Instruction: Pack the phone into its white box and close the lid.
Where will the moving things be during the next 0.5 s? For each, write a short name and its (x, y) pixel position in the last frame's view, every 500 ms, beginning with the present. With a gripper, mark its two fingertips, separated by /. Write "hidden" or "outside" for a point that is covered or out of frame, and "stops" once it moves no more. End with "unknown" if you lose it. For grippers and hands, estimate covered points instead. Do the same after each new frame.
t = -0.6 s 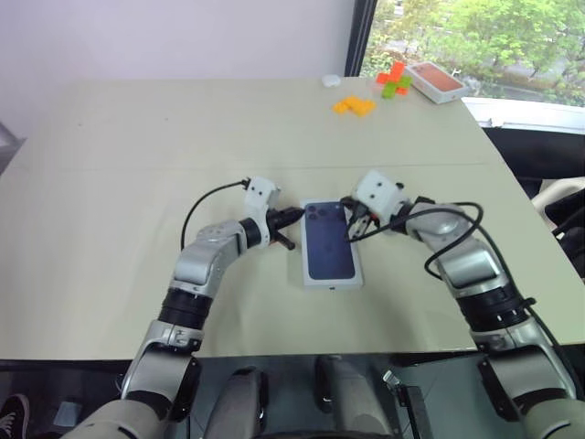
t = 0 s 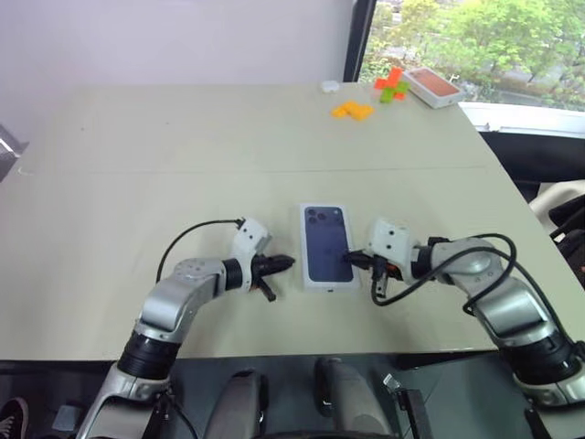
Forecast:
left gripper: (295, 260)/(293, 262) (294, 284)/(292, 285)
right gripper: (343, 256)/(345, 258) (344, 277)/(346, 280)

